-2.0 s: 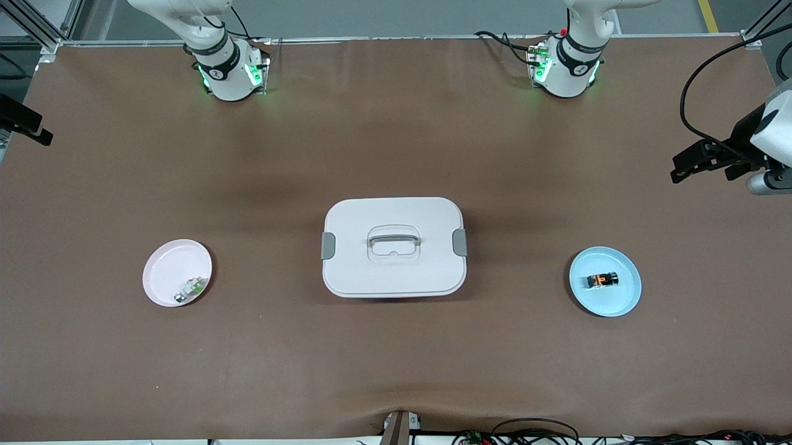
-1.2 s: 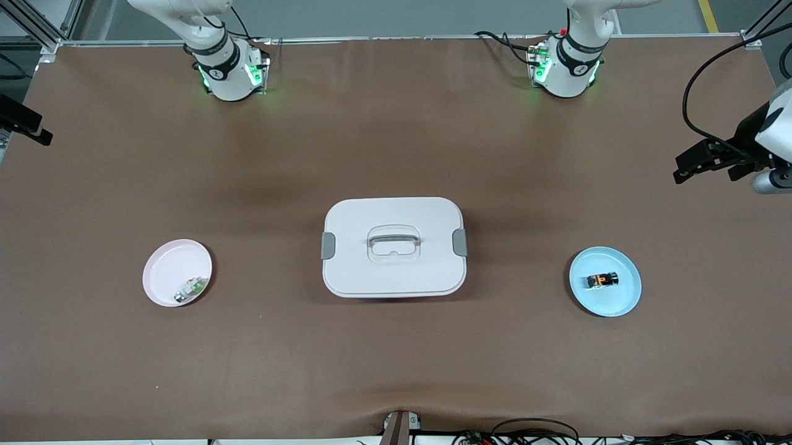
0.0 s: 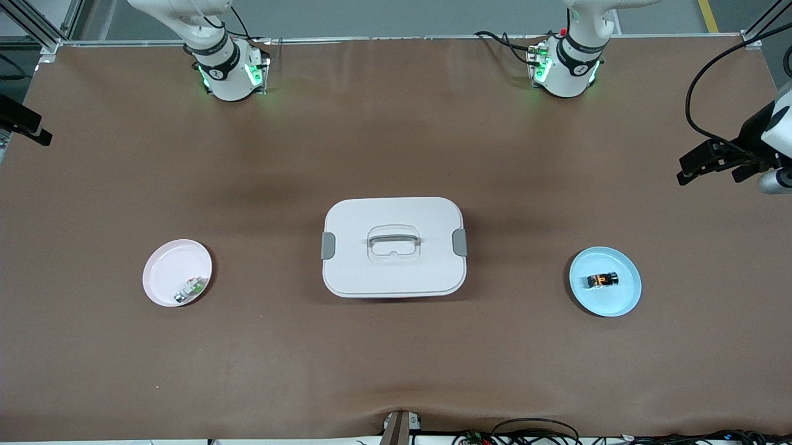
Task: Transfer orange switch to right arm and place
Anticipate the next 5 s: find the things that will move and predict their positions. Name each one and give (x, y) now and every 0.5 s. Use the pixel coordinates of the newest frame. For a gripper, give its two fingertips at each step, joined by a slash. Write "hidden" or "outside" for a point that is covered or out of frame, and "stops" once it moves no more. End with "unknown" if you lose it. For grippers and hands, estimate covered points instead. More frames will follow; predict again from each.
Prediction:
robot's left gripper: (681, 181)/(732, 179) (669, 208)/(715, 203) (646, 238)/(687, 231) (616, 265)/(654, 257) (604, 271)/(641, 265) (596, 277)/(632, 272) (594, 284)/(628, 279) (590, 284)/(623, 279) stops

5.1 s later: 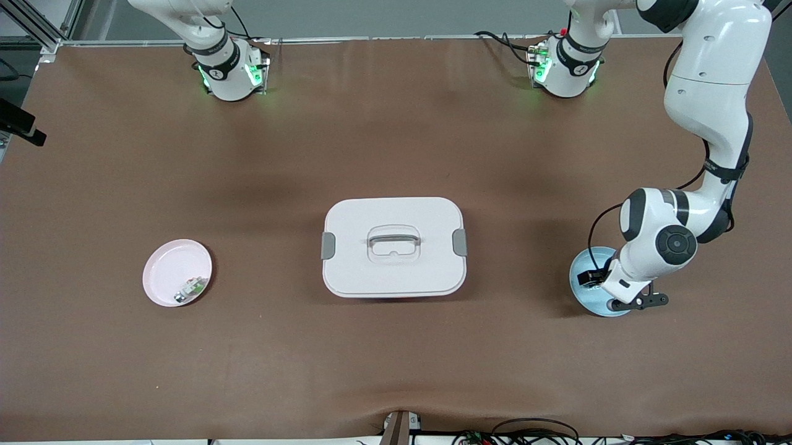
orange and black switch: (603, 281) (603, 281) (601, 282) (609, 277) (627, 261) (657, 242) (633, 220) (559, 201) (466, 192) (382, 183) (334, 183)
robot's left gripper: (585, 282)/(618, 278) (589, 283)/(614, 280) (589, 285)/(613, 280) (602, 276)/(627, 268) (618, 259)/(642, 243) (649, 252)/(661, 227) (632, 234)/(633, 203) (553, 218)/(553, 182) (459, 208)/(459, 172) (381, 197)/(382, 165) (331, 194)/(333, 165)
robot's right gripper: outside/(42, 141) outside/(42, 141) outside/(40, 141) outside/(40, 141) outside/(41, 142) outside/(41, 142) outside/(41, 142) outside/(43, 143) outside/(51, 147) (32, 153)/(76, 150) (103, 180)/(135, 170)

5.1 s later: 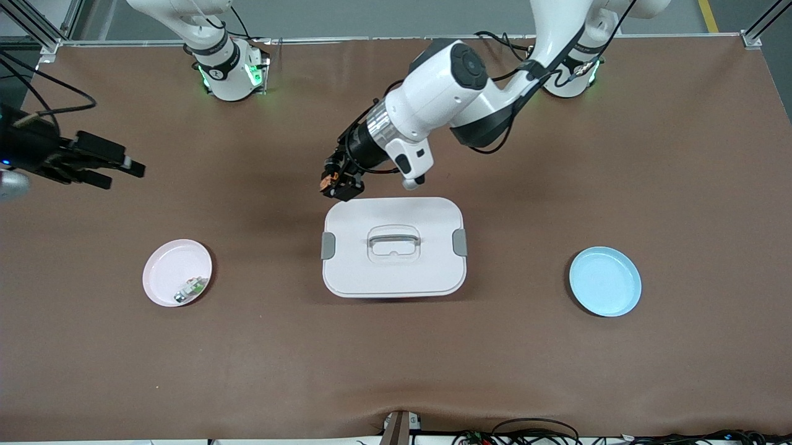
robot's right gripper: (113, 184)/(144, 173) (179, 197)/(205, 186) (230, 199)/(254, 189) (249, 184)/(273, 169) (290, 183)/(315, 170) (293, 184)/(319, 171) (304, 186)/(330, 174) (305, 186)/(331, 173) (316, 183)/(332, 176) stops

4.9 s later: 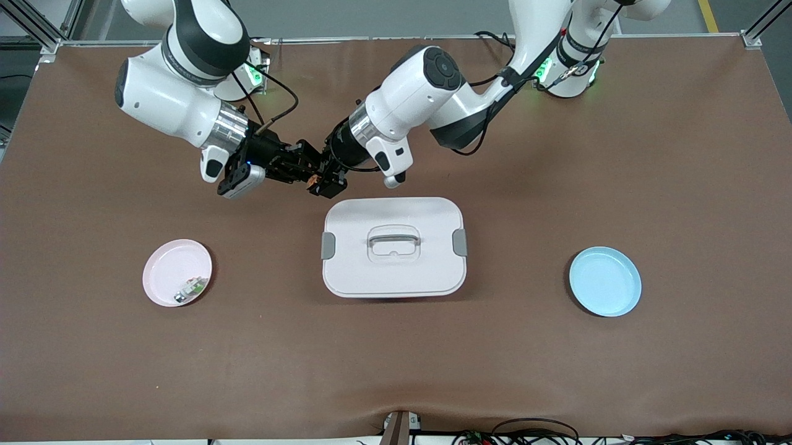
orange and black switch: (313, 180) (313, 181) (312, 181) (303, 185) (287, 190) (257, 195) (214, 199) (179, 201) (154, 205) (142, 224) (144, 250)
robot's left gripper: (313, 192)/(316, 165) (314, 196)/(319, 162) (314, 196)/(319, 161) (331, 205)/(333, 169) (370, 218)/(370, 183) (423, 235)/(431, 207) (486, 246)/(507, 222) (557, 257)/(589, 236) (624, 265)/(664, 251) (658, 257)/(702, 253) (664, 241)/(712, 238)
robot's right gripper: (320, 182)/(332, 176) (322, 178)/(334, 172) (319, 180)/(331, 174) (312, 187)/(325, 180) (293, 191)/(307, 183) (259, 195)/(273, 186) (207, 204)/(222, 193) (172, 206)/(187, 193) (145, 211)/(158, 196) (133, 229)/(145, 214) (135, 262)/(145, 246)

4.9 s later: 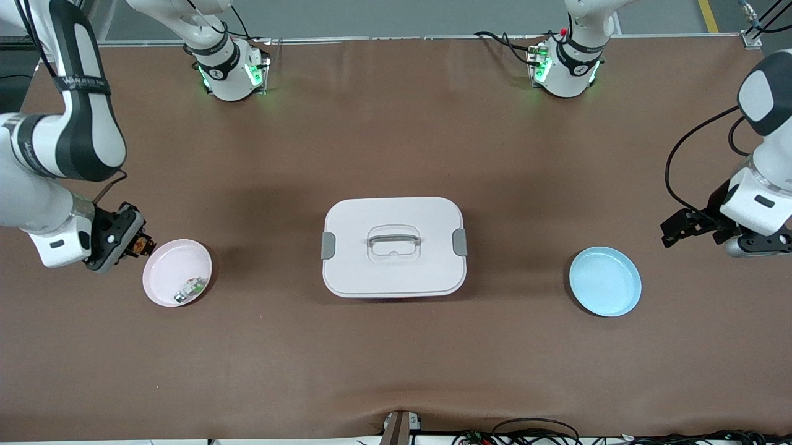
orange and black switch: (142, 245) (147, 263) (156, 275) (163, 273) (169, 271) stops
robot's left gripper: (667, 244)/(714, 241) (658, 233)/(705, 228) (654, 235)/(700, 229) (645, 236)/(692, 231) (647, 237)/(695, 231) (647, 237)/(694, 231) (648, 238)/(696, 231) (652, 236)/(700, 229) (652, 230)/(698, 223) (648, 231)/(692, 224) (655, 225)/(700, 217)
robot's right gripper: (134, 253)/(145, 238) (141, 275)/(148, 259) (148, 287)/(154, 271) (157, 284)/(162, 269) (162, 280)/(168, 265) (165, 280)/(170, 266) (169, 279)/(174, 265) (171, 279)/(176, 265) (166, 285)/(177, 257) (164, 286)/(175, 255) (152, 282)/(166, 250)

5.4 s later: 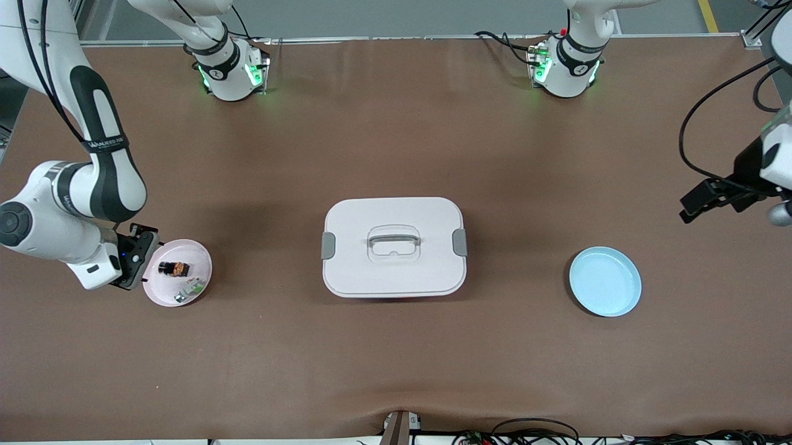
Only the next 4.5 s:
robot's left gripper: (686, 219)/(733, 209) (696, 213)/(744, 203) (705, 204)/(755, 195) (690, 204)/(741, 198) (707, 203)/(758, 199) (711, 203)/(762, 198) (710, 203)/(761, 198) (704, 202)/(756, 198) stops
robot's right gripper: (142, 278)/(158, 245) (119, 274)/(138, 240) (97, 266)/(122, 233) (76, 246)/(110, 217) (54, 214)/(95, 194) (16, 185)/(63, 177) (4, 178)/(53, 175) (4, 174)/(53, 171) (7, 165)/(55, 161) outside/(49, 155)

